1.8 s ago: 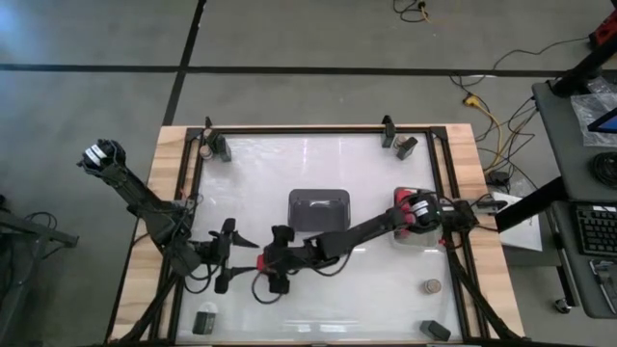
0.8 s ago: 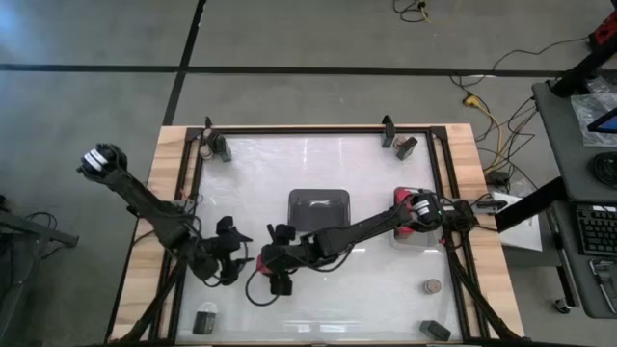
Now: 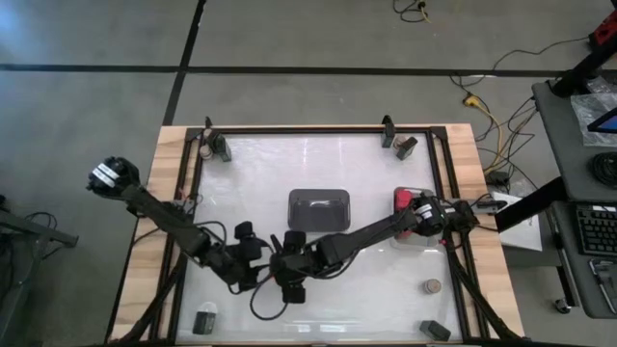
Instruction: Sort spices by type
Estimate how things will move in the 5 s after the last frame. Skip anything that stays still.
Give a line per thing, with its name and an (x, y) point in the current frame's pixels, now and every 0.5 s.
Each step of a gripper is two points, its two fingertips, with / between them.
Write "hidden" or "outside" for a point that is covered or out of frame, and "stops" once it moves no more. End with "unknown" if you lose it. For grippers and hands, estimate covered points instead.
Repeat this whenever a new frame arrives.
robot's right gripper: (280, 280)/(281, 257) (289, 278)/(290, 255) (293, 280)/(290, 259) (300, 277)/(295, 257) (298, 272)/(295, 257) (303, 280)/(301, 266) (338, 274)/(340, 259) (366, 250)/(374, 236) (416, 214)/(428, 210) (428, 210)/(441, 209) (427, 209)/(441, 209)

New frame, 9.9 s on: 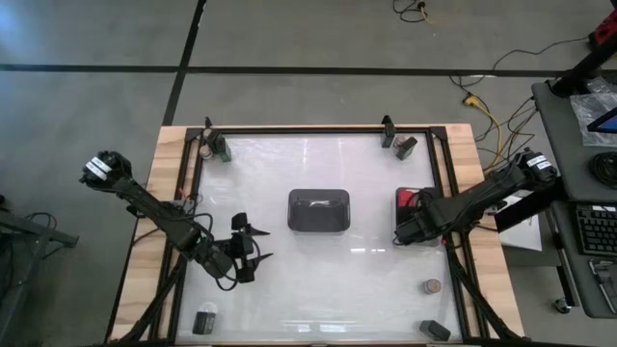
robot's left gripper: (271, 235)/(273, 253) (272, 236)/(274, 254) (277, 262)/(273, 282) (244, 288)/(239, 308) (208, 312)/(213, 331) (194, 315)/(208, 331) (192, 317)/(207, 332) (195, 315)/(205, 325) (199, 309)/(204, 315) (226, 282)/(230, 290) (262, 255)/(264, 263)
robot's right gripper: (419, 214)/(434, 215) (403, 200)/(423, 198) (341, 218)/(356, 204) (323, 242)/(335, 222) (324, 247)/(334, 227) (325, 254)/(333, 231) (325, 255)/(333, 231) (325, 256)/(332, 234) (323, 256)/(331, 234) (322, 255)/(329, 234) (326, 262)/(330, 240)

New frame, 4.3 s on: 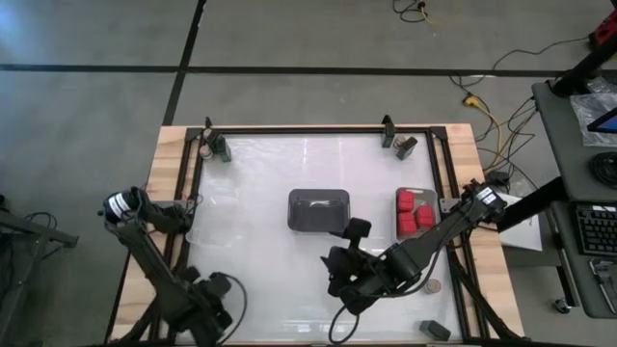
robot's left gripper: (210, 294)/(215, 302) (251, 262)/(254, 270) (278, 251)/(279, 259) (286, 249)/(287, 257) (287, 250)/(288, 258) (288, 250)/(289, 259) (289, 250)/(290, 259) (290, 250)/(291, 260) (284, 242)/(285, 260) (267, 246)/(266, 264) (267, 250)/(263, 267)
robot's right gripper: (322, 255)/(330, 233) (324, 257)/(329, 234) (327, 266)/(330, 244) (326, 268)/(329, 245) (328, 268)/(330, 245) (328, 270)/(331, 247) (326, 271)/(329, 247) (325, 273)/(328, 249) (312, 275)/(315, 249) (297, 276)/(300, 251) (284, 271)/(287, 246)

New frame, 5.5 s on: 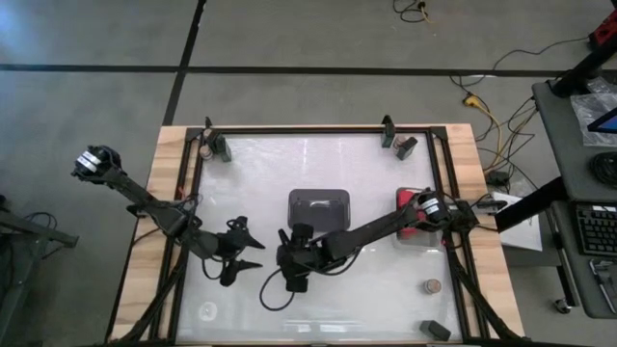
robot's right gripper: (284, 267)/(287, 247) (285, 263)/(287, 251) (288, 264)/(289, 255) (308, 250)/(311, 242) (342, 208)/(349, 203) (330, 199)/(337, 197) (329, 198)/(336, 198) (334, 197)/(342, 197) (335, 196)/(343, 196) (335, 199)/(343, 198) (334, 201)/(343, 201)

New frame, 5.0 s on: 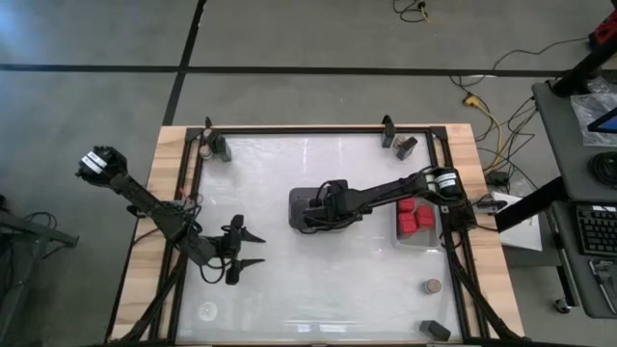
black spice box: (389, 136) (389, 136) (389, 136) (389, 136) (389, 136) (389, 136) (389, 136) (386, 138) (374, 148) (342, 160) (315, 170)
robot's left gripper: (266, 243)/(265, 260) (266, 243)/(265, 260) (266, 243)/(265, 260) (266, 243)/(265, 260) (269, 232)/(270, 248) (271, 218)/(272, 234) (270, 216)/(271, 232) (270, 216)/(271, 232) (269, 215)/(270, 231) stops
robot's right gripper: (334, 201)/(343, 201) (333, 197)/(345, 195) (346, 176)/(363, 173) (373, 137)/(390, 136) (381, 123)/(398, 121) (379, 125)/(397, 124) (382, 128)/(397, 127) (385, 131)/(394, 130) (370, 143)/(378, 142) (335, 157)/(342, 154) (312, 174)/(319, 172)

